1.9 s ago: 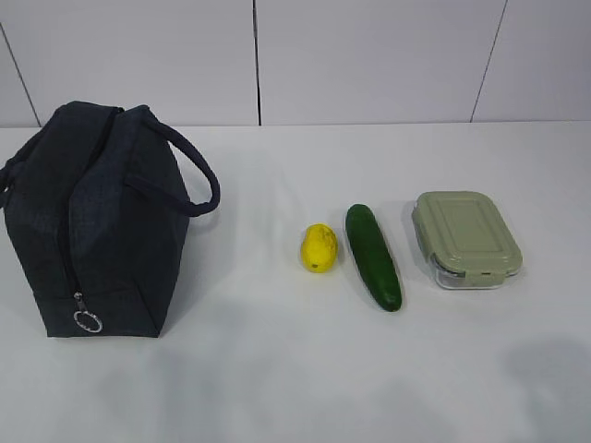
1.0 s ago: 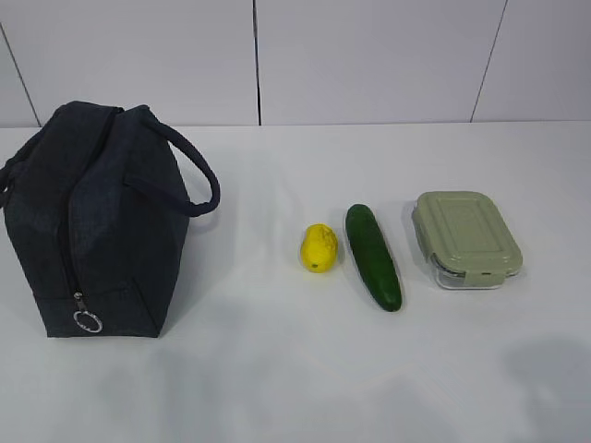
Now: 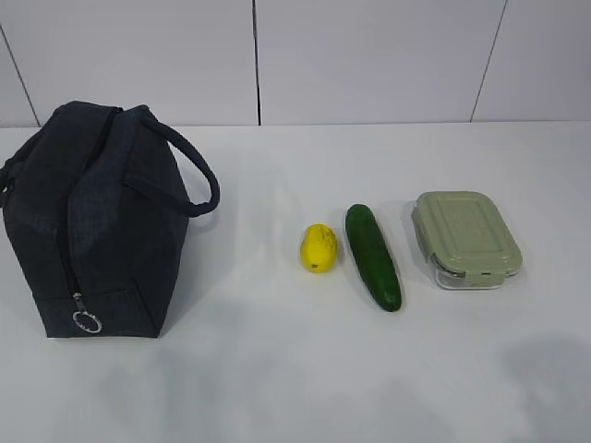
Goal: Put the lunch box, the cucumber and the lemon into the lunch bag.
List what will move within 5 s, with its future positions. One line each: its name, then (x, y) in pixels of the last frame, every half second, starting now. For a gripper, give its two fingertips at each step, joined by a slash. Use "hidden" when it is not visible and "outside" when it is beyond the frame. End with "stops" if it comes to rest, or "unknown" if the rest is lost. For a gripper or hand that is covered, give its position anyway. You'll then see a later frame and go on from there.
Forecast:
green-lidded lunch box: (467, 239) (467, 239) (467, 239) (467, 239) (467, 239) (467, 239) (467, 239) (467, 239) (466, 239) (463, 240) (455, 242)
robot's right gripper: outside outside (499, 232)/(532, 241) (491, 123)/(506, 150) (508, 181)/(528, 198) (515, 198)/(538, 215) (493, 215)/(513, 234) (484, 227)/(503, 246) (476, 226)/(493, 245) (470, 228)/(487, 246) (472, 230)/(483, 243)

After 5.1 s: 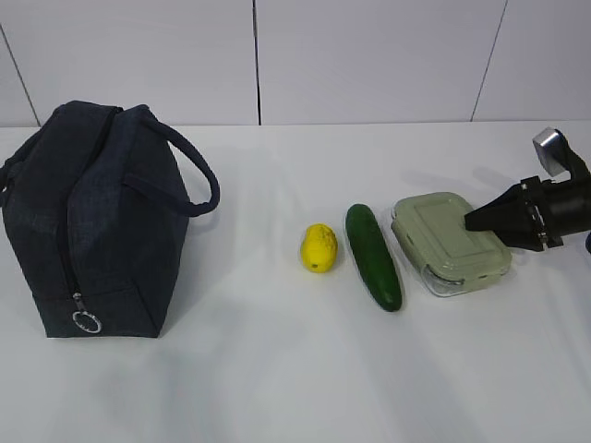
dark blue lunch bag: (100, 220) (100, 220) (100, 220) (100, 220) (99, 220) (92, 211) (82, 197) (76, 194) (74, 196) (75, 197) (82, 186)
green-lidded lunch box: (452, 243) (452, 244) (452, 245) (452, 245) (452, 245) (449, 243) (445, 240) (436, 232) (432, 217) (415, 193) (385, 176)
robot's left gripper: outside outside outside outside (1, 199)/(36, 199) (19, 186)/(22, 186) (8, 161)/(10, 162) (0, 165)/(3, 166) outside/(2, 167) outside/(0, 167) (16, 163)/(18, 163)
robot's right gripper: (472, 230)/(483, 242) (472, 231)/(482, 242) (472, 230)/(482, 242) (472, 230)/(482, 243) (472, 230)/(482, 243) (472, 230)/(482, 242) (471, 226)/(481, 240) (451, 216)/(462, 230) (451, 196)/(463, 210) (443, 168)/(454, 182) (397, 156)/(408, 171)

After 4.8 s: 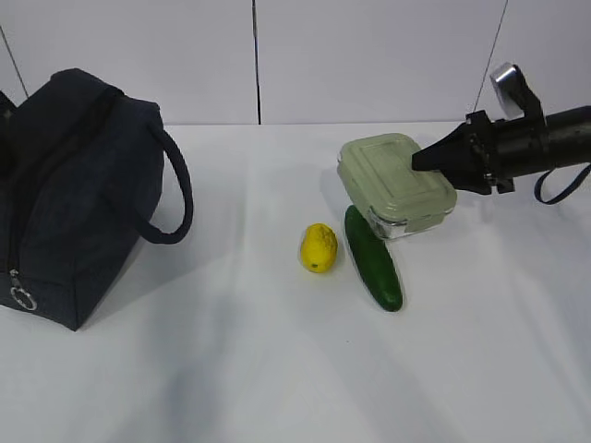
dark blue lunch bag: (79, 198) (85, 172) (106, 199) (134, 192) (152, 194) (178, 193) (207, 183) (208, 155) (208, 150) (216, 161) (226, 173)
green-lidded lunch box: (397, 186) (371, 165) (354, 154) (334, 145) (328, 131) (327, 122) (327, 116) (328, 120) (330, 127) (323, 136) (315, 144)
robot's left gripper: (10, 168)/(12, 169) (15, 142)/(17, 142) (56, 166)/(58, 167) (86, 157)/(88, 157) (98, 164)/(100, 164) (124, 167)/(125, 168) (178, 145)/(180, 145) (198, 119)/(199, 119) (210, 111)/(212, 111) (221, 119)/(223, 119) (248, 125)/(250, 126)
robot's right gripper: (414, 165)/(425, 179) (387, 142)/(399, 157) (370, 127)/(382, 143) (348, 118)/(360, 135) (345, 97)/(356, 116) (345, 85)/(356, 106) (345, 85)/(356, 106) (345, 88)/(356, 108) (346, 95)/(357, 115) (345, 103)/(356, 123) (345, 103)/(356, 123)

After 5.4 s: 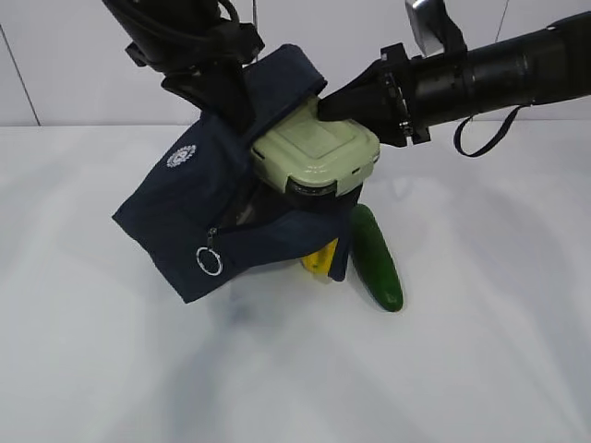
dark blue lunch bag: (233, 182) (228, 197) (225, 202) (226, 201) (228, 203) (225, 204) (224, 203) (221, 199) stops
green-lidded lunch box: (309, 150) (272, 186) (253, 202) (253, 209) (252, 218) (228, 218) (227, 217) (224, 212) stops
green cucumber: (373, 257) (373, 257) (373, 257) (376, 256) (381, 256) (381, 256) (381, 256) (381, 256) (381, 256) (361, 231) (322, 188)
robot's left gripper: (250, 127)/(252, 127) (249, 149)/(251, 149) (224, 157)/(226, 158) (238, 174)/(239, 174) (240, 177)/(242, 177) (238, 177)/(240, 178) (234, 174)/(235, 174) (227, 170)/(228, 171) stops
robot's right gripper: (318, 113)/(331, 131) (272, 157)/(286, 173) (256, 177)/(270, 191) (260, 183)/(275, 195) (264, 194)/(280, 204) (270, 173)/(286, 187) (342, 182)/(362, 189) (370, 215)/(396, 217) (354, 234)/(381, 231) (360, 234)/(378, 233) (302, 163)/(317, 169)

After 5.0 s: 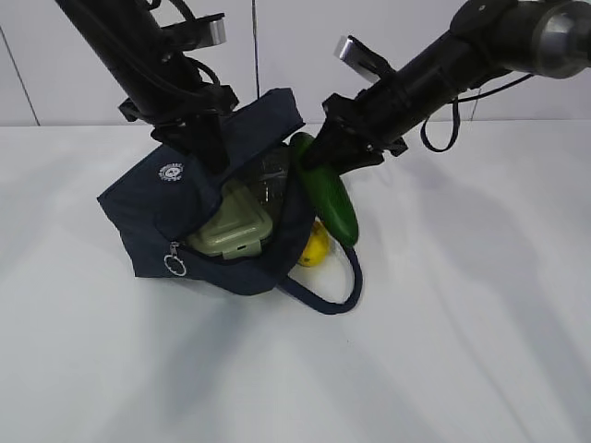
dark blue lunch bag: (220, 198) (222, 197) (223, 190) (223, 190) (224, 190) (224, 190) (223, 189) (210, 185) stops
green-lidded lunch box: (221, 212) (223, 211) (228, 207) (228, 207) (229, 206) (230, 206) (229, 205) (218, 201) stops
green cucumber: (324, 188) (304, 186) (262, 196) (254, 196) (252, 197) (226, 210) (224, 210) (207, 203) stops
robot's left gripper: (226, 170)/(228, 170) (232, 168)/(233, 168) (236, 167)/(238, 167) (237, 166)/(238, 166) (237, 166)/(239, 166) (238, 166)/(239, 166) (233, 164)/(234, 164) (209, 156)/(211, 155) stops
robot's right gripper: (306, 166)/(321, 172) (286, 150)/(299, 159) (252, 156)/(262, 169) (235, 157)/(249, 176) (239, 156)/(255, 172) (243, 156)/(257, 172) (302, 164)/(316, 177) (323, 188)/(341, 197) (304, 223)/(324, 227) (312, 240)/(333, 240) (308, 234)/(330, 236)

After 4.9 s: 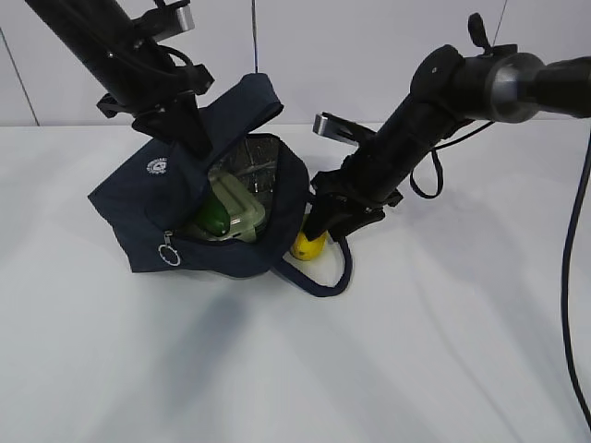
dark blue lunch bag: (209, 185) (203, 183) (198, 182) (197, 182) (195, 182) (197, 182) (197, 175) stops
green-lidded lunch box: (217, 201) (212, 200) (207, 199) (205, 198) (203, 198) (205, 198) (210, 193) stops
green cucumber: (204, 203) (198, 201) (193, 200) (191, 199) (189, 199) (191, 199) (199, 194) stops
yellow lemon: (308, 237) (303, 238) (296, 239) (293, 238) (287, 238) (298, 237) (313, 176) (283, 145) (252, 152) (241, 161) (236, 162)
robot's right gripper: (309, 235)/(330, 236) (306, 230)/(328, 232) (290, 235)/(314, 235) (281, 240)/(305, 240) (280, 242)/(299, 243) (297, 242)/(313, 241) (309, 180)/(325, 178) (279, 147)/(295, 147) (244, 159)/(260, 163) (238, 151)/(261, 155) (264, 169)/(287, 171)

